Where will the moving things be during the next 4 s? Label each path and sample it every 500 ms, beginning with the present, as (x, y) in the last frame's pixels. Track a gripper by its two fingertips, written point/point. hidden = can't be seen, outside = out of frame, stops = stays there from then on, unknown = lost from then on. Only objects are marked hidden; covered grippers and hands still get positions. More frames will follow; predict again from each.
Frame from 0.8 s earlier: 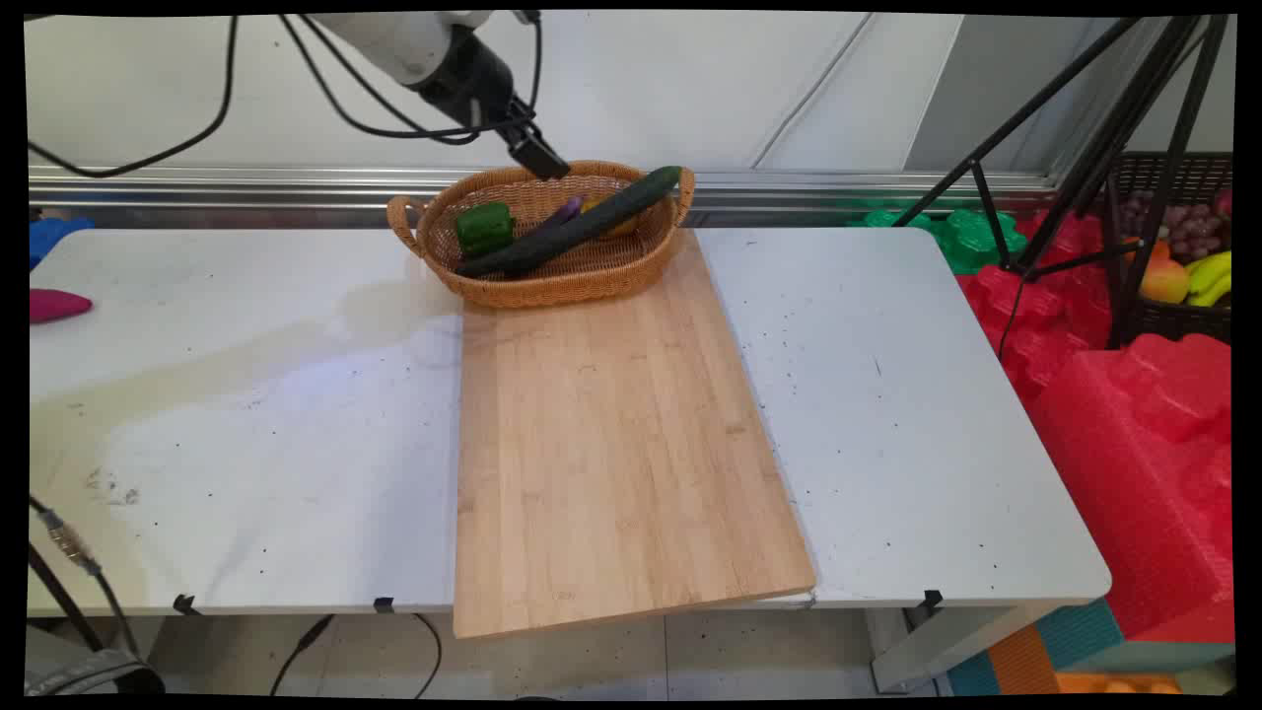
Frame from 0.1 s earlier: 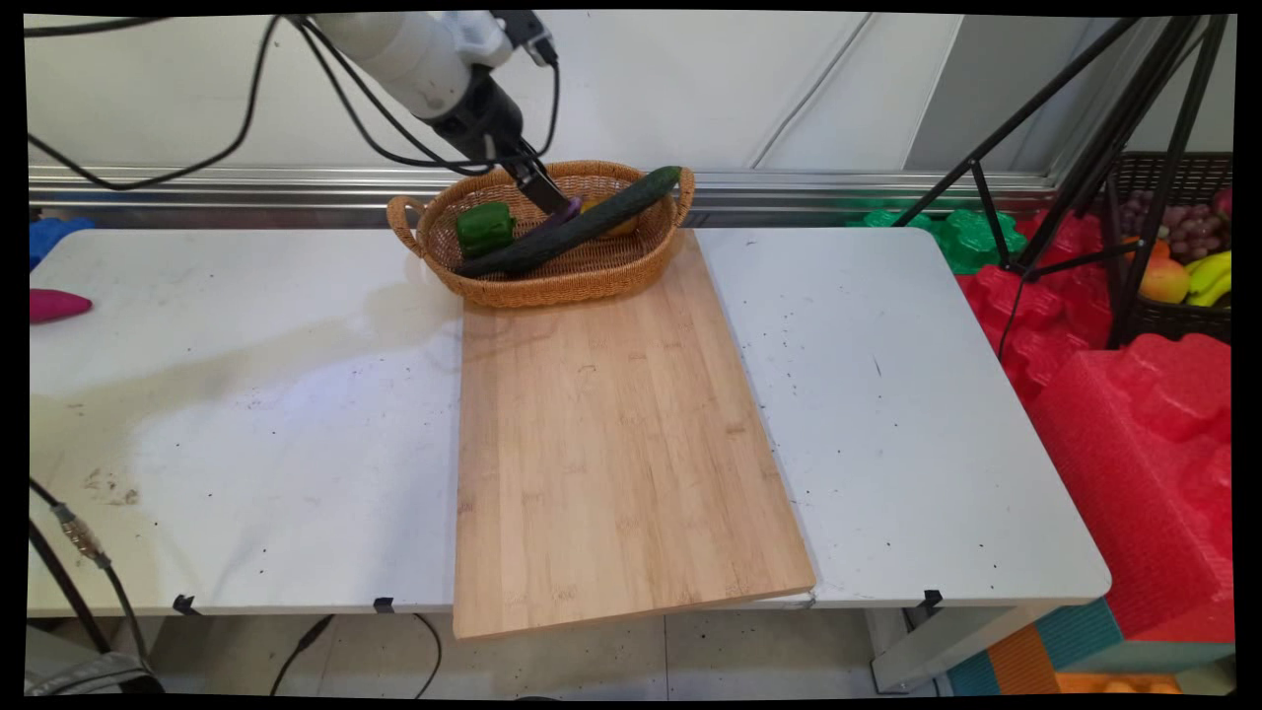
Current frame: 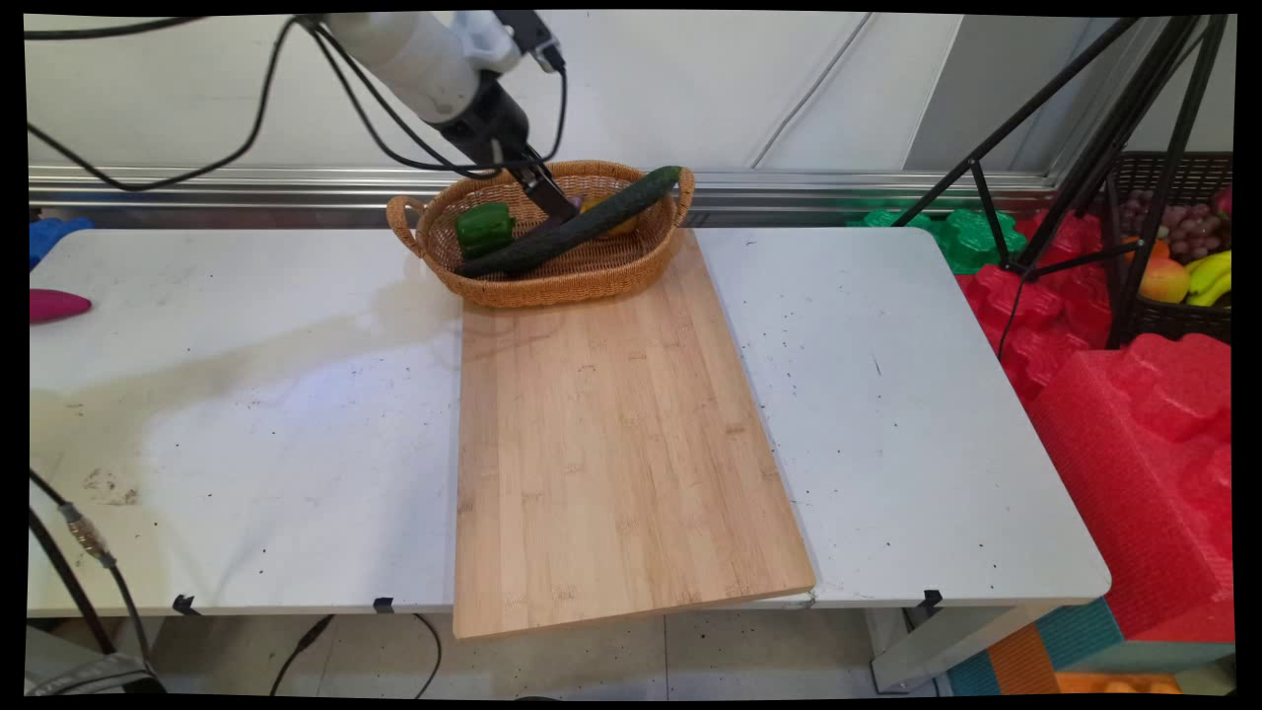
long green cucumber: (574, 229) (574, 229) (574, 229) (575, 210) (575, 187) (570, 213) (567, 276) (574, 336) (582, 373)
black robot gripper: (572, 217)/(554, 215) (583, 238)/(565, 223) (594, 256)/(576, 231) (591, 232)/(575, 210) (585, 205)/(571, 186) (571, 236)/(562, 213) (559, 305)/(555, 277) (558, 365)/(556, 337) (566, 398)/(566, 371)

